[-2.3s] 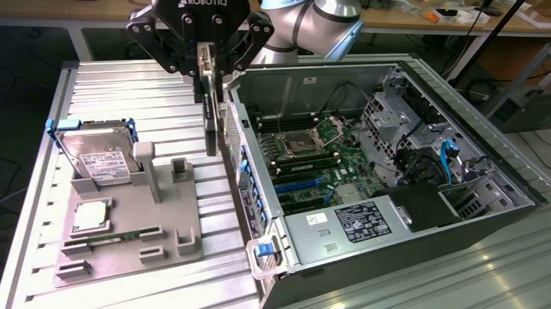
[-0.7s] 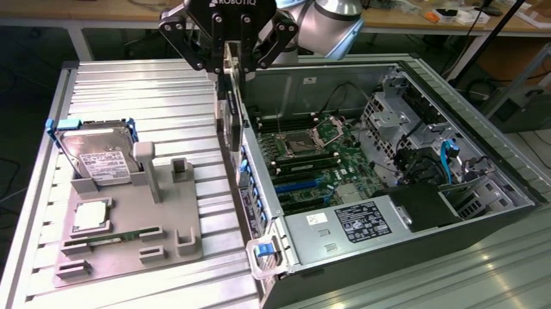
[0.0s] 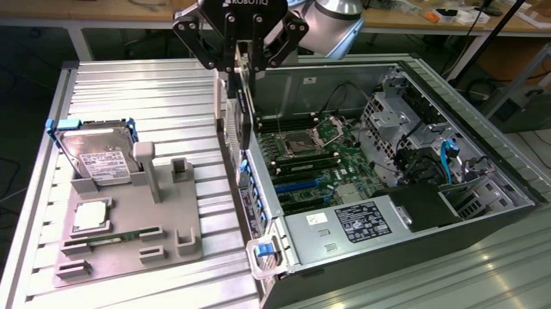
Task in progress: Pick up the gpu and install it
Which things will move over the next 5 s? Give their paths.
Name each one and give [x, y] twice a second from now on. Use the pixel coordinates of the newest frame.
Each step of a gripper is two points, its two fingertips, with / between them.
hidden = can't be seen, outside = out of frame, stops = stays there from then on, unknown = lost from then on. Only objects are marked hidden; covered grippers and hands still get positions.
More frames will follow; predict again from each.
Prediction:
graphics card: [243, 98] [252, 97] [263, 96] [279, 94] [294, 93] [309, 91] [316, 91] [322, 90] [328, 89] [333, 89] [337, 88]
gripper: [247, 91]/[233, 92] [254, 90]/[240, 91] [262, 89]/[249, 90] [268, 88]/[254, 89] [280, 87]/[267, 87] [300, 84]/[287, 85] [321, 82]/[309, 82] [327, 81]/[315, 81] [334, 80]/[322, 81] [339, 80]/[327, 80] [344, 79]/[333, 79]

